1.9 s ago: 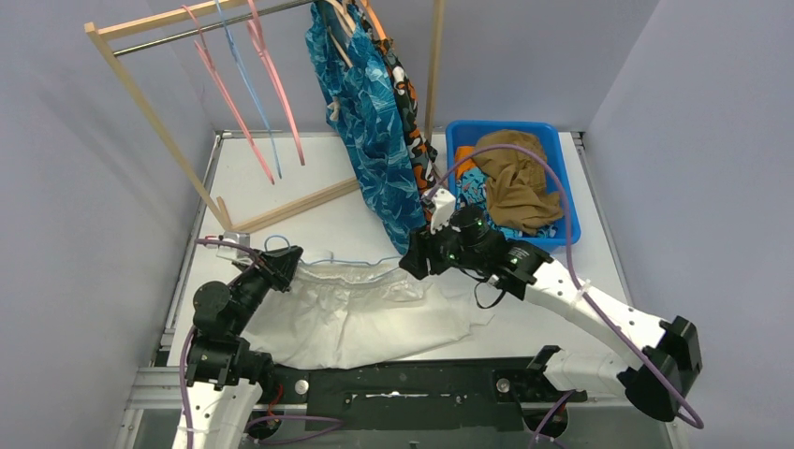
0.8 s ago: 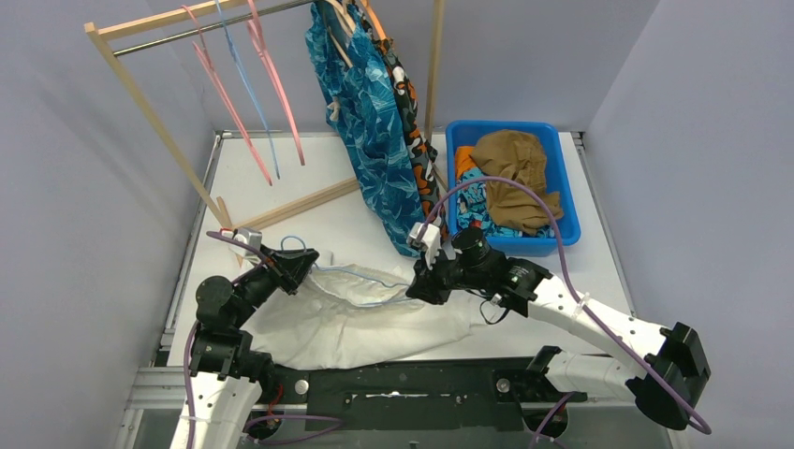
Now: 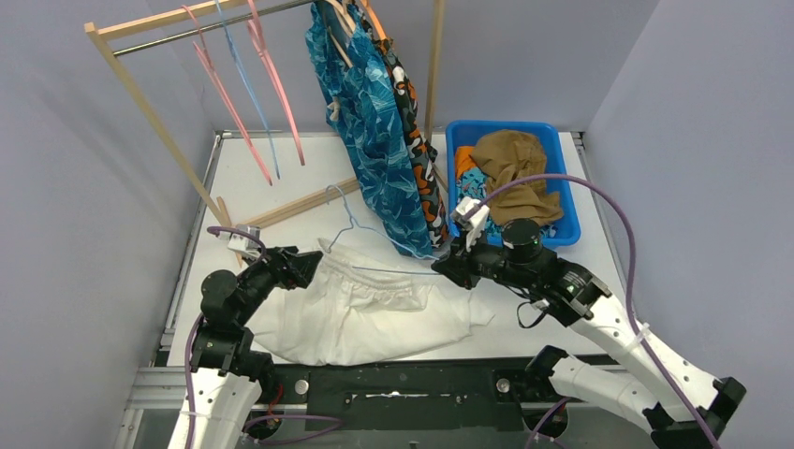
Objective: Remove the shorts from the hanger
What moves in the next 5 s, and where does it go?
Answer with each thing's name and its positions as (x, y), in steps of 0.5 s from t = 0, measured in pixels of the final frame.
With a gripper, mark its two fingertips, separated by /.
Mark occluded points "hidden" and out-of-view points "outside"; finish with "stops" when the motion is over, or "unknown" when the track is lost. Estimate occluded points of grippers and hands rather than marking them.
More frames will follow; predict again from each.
light blue wire hanger: (372, 242) (381, 211) (374, 180) (367, 125) (348, 78) (311, 66) (282, 77) (284, 85) stops
robot's left gripper: (296, 246)/(320, 251) (289, 247)/(313, 248) (283, 248)/(310, 248) (282, 249)/(309, 248) (282, 249)/(309, 248) (282, 249)/(309, 248) (281, 249)/(309, 248) stops
robot's right gripper: (432, 265)/(435, 262) (445, 243)/(447, 240) (426, 221)/(429, 218) (413, 168)/(417, 165) (390, 126)/(395, 124) (345, 107)/(350, 104) (335, 166)/(357, 150) (355, 257)/(377, 230) (358, 291)/(384, 264) (363, 300)/(376, 283) (401, 258)/(403, 255)

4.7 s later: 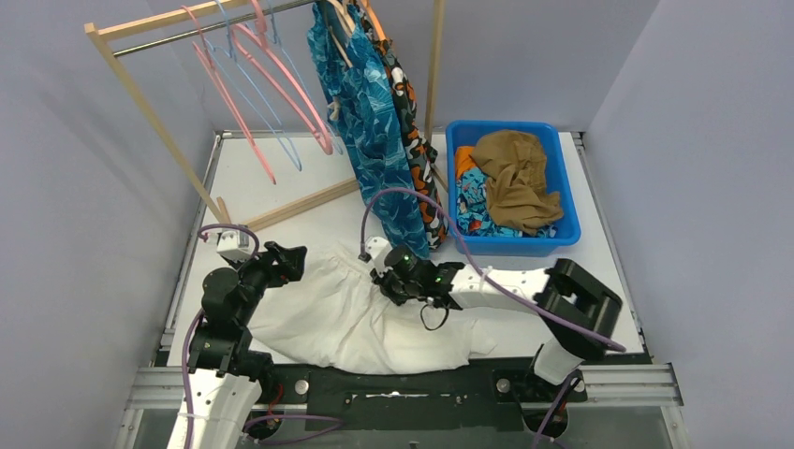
white shorts: (362, 318) (378, 307) (394, 297) (397, 295) (397, 295) (397, 295) (398, 295) (402, 292) (421, 268) (439, 244) (485, 227)
robot's right gripper: (383, 290)/(385, 288) (406, 250)/(408, 246) (371, 316)/(385, 292) (393, 279)/(431, 271) (415, 275)/(448, 289) (372, 276)/(401, 278) (357, 299)/(393, 288) (369, 312)/(394, 299) (390, 302)/(394, 300) (426, 250)/(431, 249) (493, 228)/(499, 229)

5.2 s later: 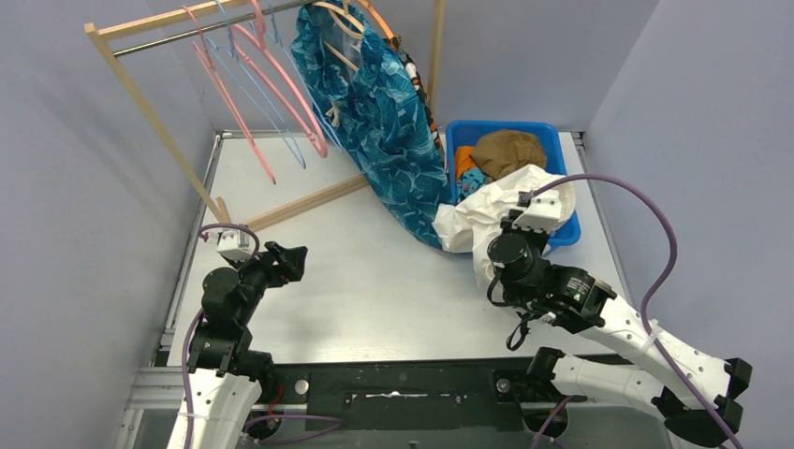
white shorts: (505, 223) (549, 184) (541, 130) (531, 159) (523, 184) stops
robot's right gripper: (512, 221)/(518, 222) (550, 143)/(556, 145) (540, 97)/(546, 98) (504, 204)/(508, 205) (510, 186)/(537, 191) (507, 158)/(531, 164) (499, 190)/(522, 194) (502, 164)/(538, 168) (484, 185)/(515, 187) (434, 240)/(459, 223) (426, 218)/(454, 206)

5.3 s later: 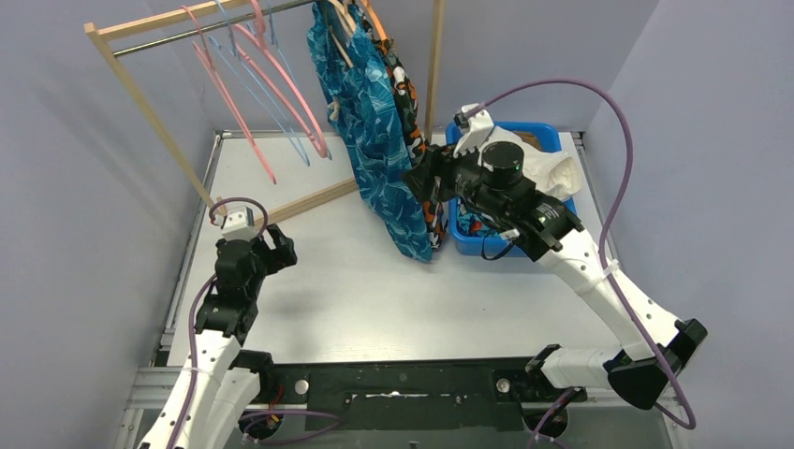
blue leaf-print shorts: (373, 129) (373, 129) (373, 129) (369, 129) (359, 128) (353, 129) (353, 130) (347, 127) (360, 150) (373, 197) (373, 231)
beige hanger: (340, 30) (340, 30) (340, 30) (335, 30) (326, 30) (326, 30) (325, 31) (321, 31) (336, 54) (352, 117) (357, 198)
robot's right gripper: (403, 175)/(429, 166) (377, 131)/(402, 122) (362, 127)/(382, 118) (353, 110)/(374, 101) (347, 111)/(357, 107) (344, 102)/(354, 98) (345, 93)/(357, 90) (339, 85)/(351, 81) (360, 109)/(371, 106) (380, 169)/(389, 165) (405, 266)/(411, 261)

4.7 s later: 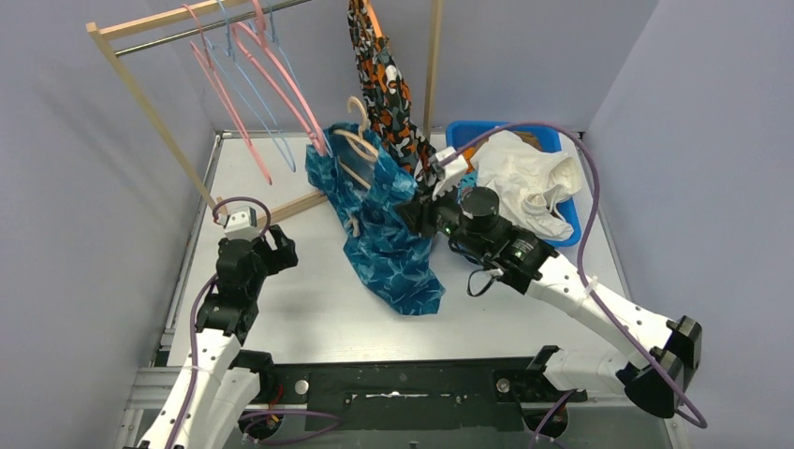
blue leaf-print shorts: (377, 221) (371, 238) (361, 248) (355, 260) (355, 260) (355, 260) (355, 262) (355, 262) (354, 265) (352, 272) (348, 275)
beige hanger: (357, 151) (357, 228) (341, 250) (331, 265) (330, 267) (324, 267) (322, 269) (320, 270) (328, 269) stops
robot's left gripper: (261, 248)/(291, 241) (274, 238)/(303, 236) (306, 235)/(326, 241) (322, 237)/(336, 244) (327, 243)/(336, 247) (329, 246)/(331, 247) (323, 249)/(325, 250) (322, 251)/(324, 252) (310, 244)/(313, 244) (305, 245)/(308, 245) (299, 248)/(302, 248)
robot's right gripper: (396, 205)/(404, 200) (405, 274)/(411, 269) (400, 288)/(404, 282) (398, 298)/(400, 291) (395, 299)/(397, 293) (391, 296)/(398, 283) (379, 273)/(394, 256) (360, 272)/(363, 270) (410, 245)/(413, 244) (422, 261)/(424, 260) (413, 273)/(416, 271)

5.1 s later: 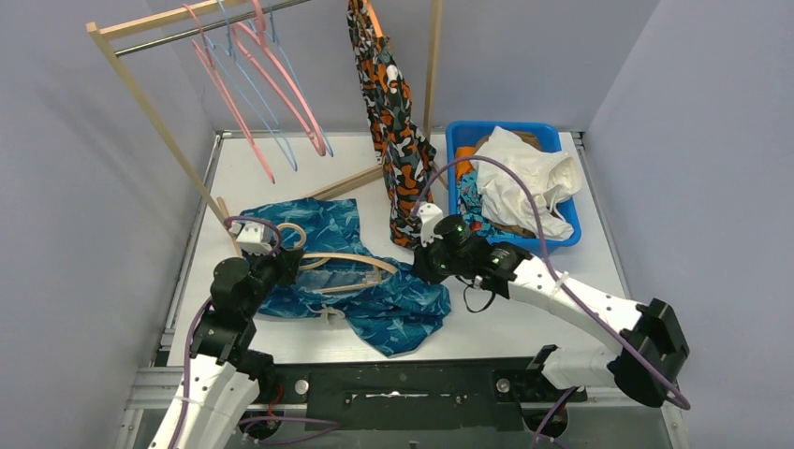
beige hanger: (333, 265) (333, 264) (337, 263) (339, 267) (341, 272) (352, 263) (365, 239) (373, 197) (368, 154) (344, 106) (320, 58)
robot's left gripper: (297, 248)/(300, 248) (292, 249)/(295, 249) (289, 247)/(292, 247) (304, 248)/(307, 248) (315, 248)/(318, 249) (308, 244)/(330, 252) (287, 242)/(312, 246) (266, 247)/(294, 244) stops
robot's right gripper: (414, 271)/(417, 269) (421, 279)/(423, 277) (416, 279)/(422, 276) (401, 273)/(418, 258) (388, 289)/(392, 282) (405, 281)/(410, 274) (422, 269)/(429, 262) (433, 248)/(441, 242) (412, 200)/(422, 194) (384, 153)/(395, 147) (349, 110)/(360, 104)

